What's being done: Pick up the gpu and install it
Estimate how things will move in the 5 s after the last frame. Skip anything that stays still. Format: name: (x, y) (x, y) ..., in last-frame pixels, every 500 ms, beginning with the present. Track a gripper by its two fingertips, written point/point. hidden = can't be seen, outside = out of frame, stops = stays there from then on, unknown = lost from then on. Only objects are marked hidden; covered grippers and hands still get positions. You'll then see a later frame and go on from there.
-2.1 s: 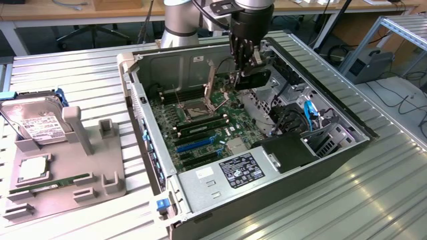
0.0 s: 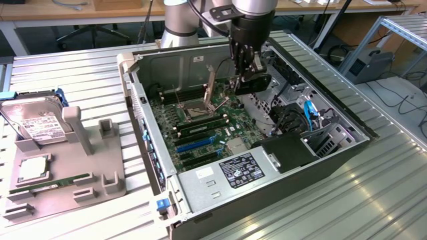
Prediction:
black graphics card: (240, 85) (240, 86) (241, 86) (241, 88) (241, 89) (242, 90) (242, 92) (243, 93) (243, 94) stops
gripper: (239, 81)/(242, 86) (239, 82)/(242, 87) (239, 83)/(242, 88) (240, 84)/(243, 89) (240, 85)/(243, 90) (241, 86)/(244, 91) (241, 87)/(244, 92) (241, 88)/(244, 93) (242, 89)/(245, 94) stops

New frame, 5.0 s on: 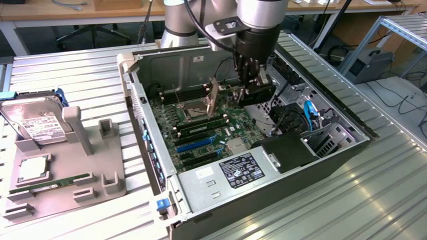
black graphics card: (244, 97) (244, 98) (245, 99) (245, 100) (246, 103) (247, 107) (248, 110) (250, 115) (250, 118) stops
gripper: (243, 92)/(246, 97) (243, 93)/(246, 98) (243, 94)/(247, 99) (244, 95)/(247, 100) (244, 96)/(248, 101) (245, 97)/(248, 102) (247, 104)/(251, 110) (250, 111)/(253, 117) (250, 113)/(254, 119) stops

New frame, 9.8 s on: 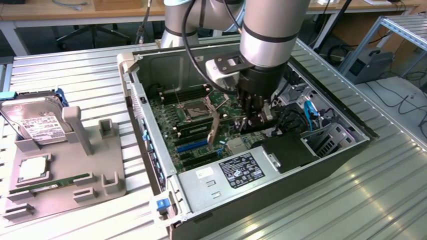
black graphics card: (244, 125) (243, 126) (242, 127) (241, 127) (240, 128) (240, 129) (239, 129) stops
gripper: (245, 120)/(248, 126) (244, 121)/(247, 127) (243, 122)/(246, 128) (242, 122)/(245, 129) (241, 123)/(244, 129) (240, 124)/(243, 130) (240, 124)/(243, 131) (239, 125)/(242, 131) stops

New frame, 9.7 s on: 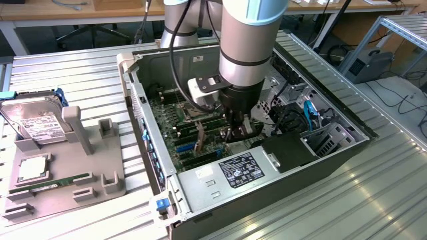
black graphics card: (231, 135) (229, 135) (228, 135) (226, 135) (224, 135) (220, 136) (218, 137) (217, 136) (215, 135) (212, 133) (210, 133)
gripper: (231, 130)/(234, 136) (229, 130)/(232, 136) (228, 130)/(231, 136) (226, 131)/(229, 137) (223, 131)/(226, 138) (221, 132)/(223, 139) (219, 133)/(222, 139) (217, 133)/(220, 140) (215, 130)/(218, 136) (213, 128)/(215, 134) (210, 129)/(212, 135)

